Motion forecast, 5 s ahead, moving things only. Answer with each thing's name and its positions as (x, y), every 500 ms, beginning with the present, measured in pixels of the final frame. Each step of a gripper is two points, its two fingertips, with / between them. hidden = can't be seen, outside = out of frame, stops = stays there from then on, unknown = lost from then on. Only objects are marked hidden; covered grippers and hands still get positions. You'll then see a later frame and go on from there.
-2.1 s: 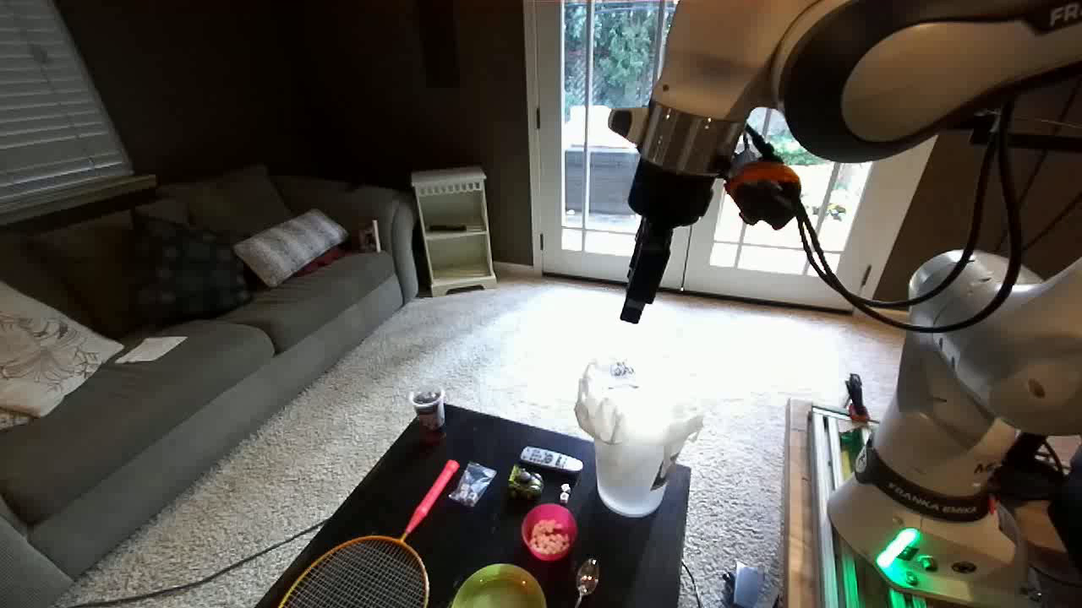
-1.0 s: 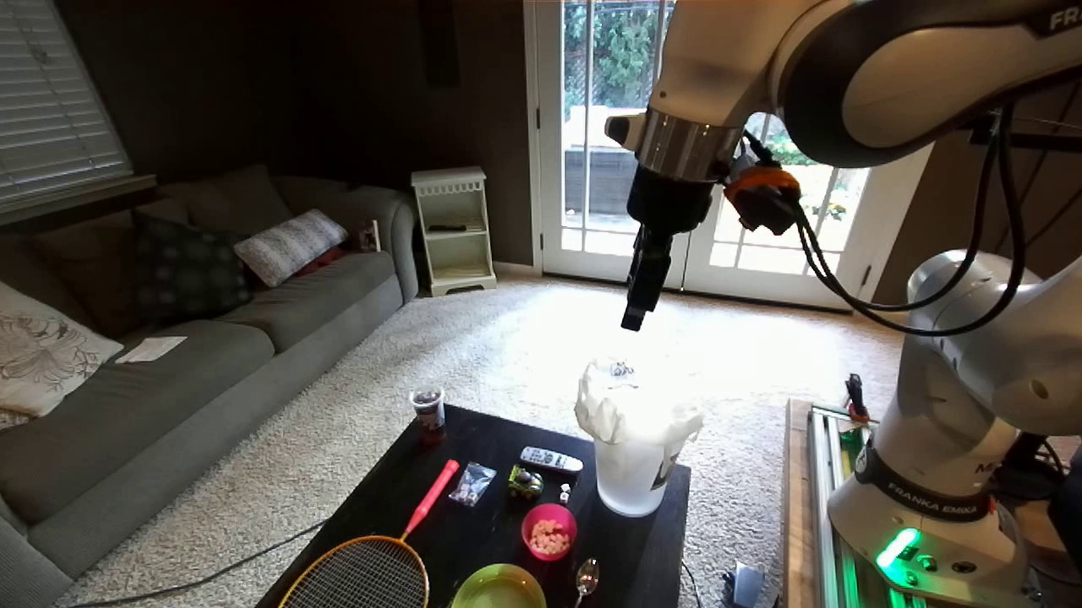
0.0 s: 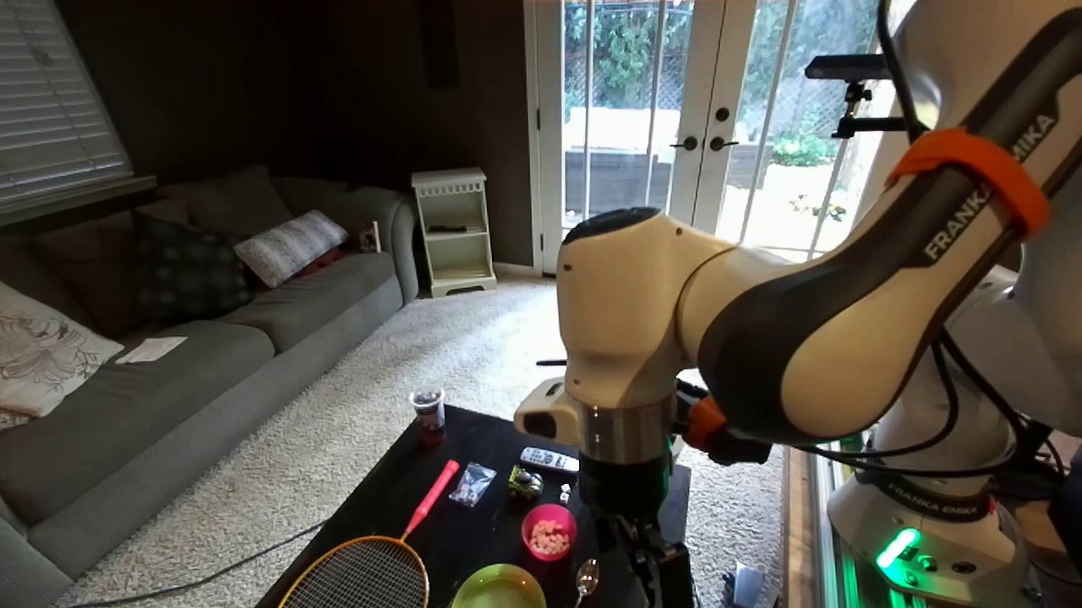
gripper: (605, 544)/outside (608, 583)/outside outside outside outside outside outside outside outside outside outside

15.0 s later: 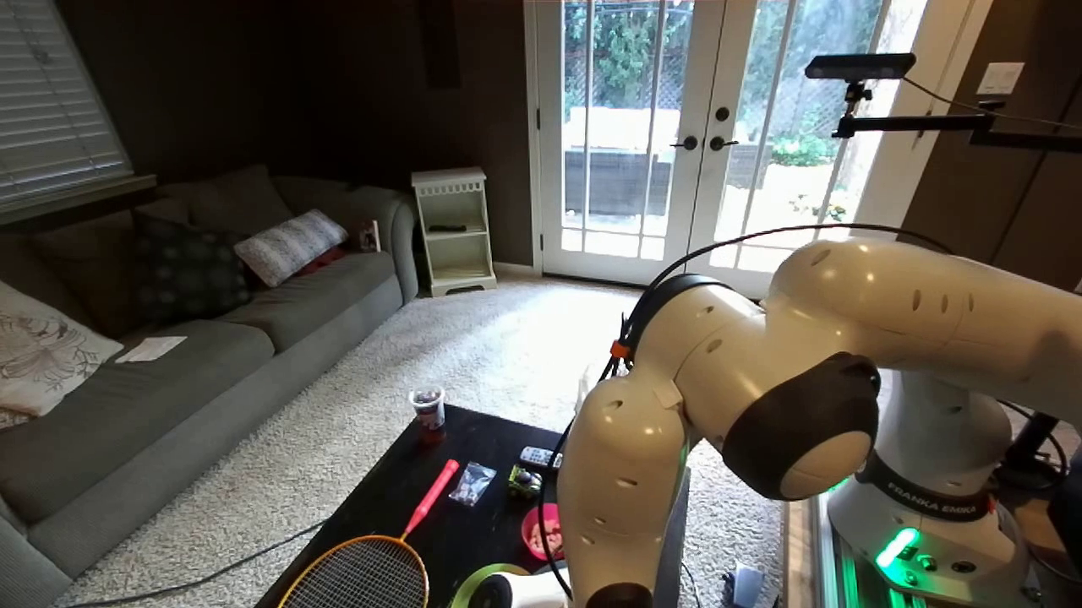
gripper: outside outside outside outside outside (587, 604)/outside (585, 592)/(600, 606) (605, 579)/(622, 593) (618, 561)/(637, 572) (624, 568)/(643, 578) outside

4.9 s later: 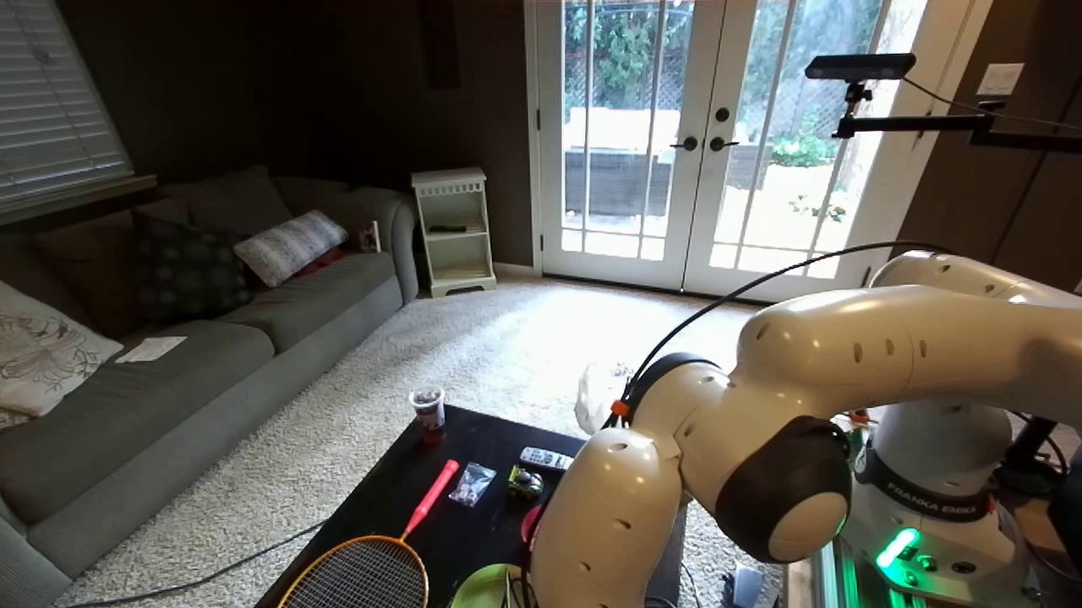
gripper: (650, 606)/outside outside outside outside outside outside outside outside outside outside outside

